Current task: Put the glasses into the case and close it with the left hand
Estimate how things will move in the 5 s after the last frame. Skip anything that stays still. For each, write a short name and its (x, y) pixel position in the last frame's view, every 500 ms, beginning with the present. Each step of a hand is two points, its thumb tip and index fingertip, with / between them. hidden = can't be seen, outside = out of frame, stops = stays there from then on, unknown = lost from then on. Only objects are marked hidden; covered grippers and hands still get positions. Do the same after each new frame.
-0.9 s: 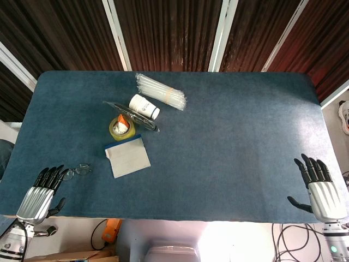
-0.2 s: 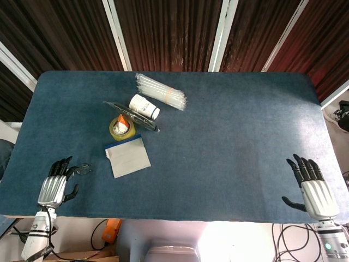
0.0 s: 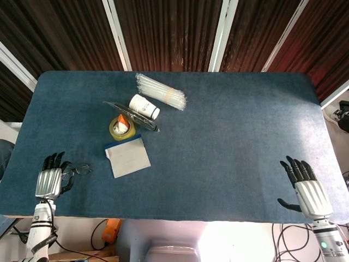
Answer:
thin-framed glasses: (76, 171) (76, 171) (78, 172) (80, 174) (81, 174) (84, 170) (115, 163) (128, 153) (125, 149) (120, 148) (119, 151)
blue folding glasses case with grey lining: (128, 156) (128, 156) (128, 156) (128, 156) (128, 156) (128, 156) (128, 156) (128, 156) (127, 156) (122, 159) (120, 159)
left robot hand: (72, 177)/(72, 165) (72, 176)/(71, 165) (77, 172)/(76, 165) (78, 174)/(77, 168) (79, 174)/(77, 168) (81, 170)/(81, 165) (112, 164)/(112, 159) (125, 153)/(125, 149) (123, 149)/(122, 146) (117, 149)/(116, 145) (115, 150)/(113, 143)

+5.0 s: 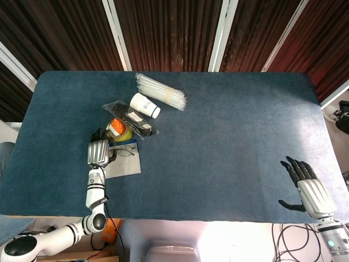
blue folding glasses case with grey lining: (120, 159) (120, 159) (120, 159) (119, 159) (117, 158) (115, 156) (118, 149) (118, 147) (119, 157) (116, 165) (113, 166)
left robot hand: (115, 150)/(113, 143) (119, 162)/(116, 145) (117, 182)/(120, 164) (117, 181)/(118, 165) (114, 179)/(115, 164) (113, 174)/(113, 161) (111, 162)/(111, 151) (110, 157)/(109, 151) (109, 166)/(110, 158) (104, 167)/(105, 158) (104, 162)/(105, 153)

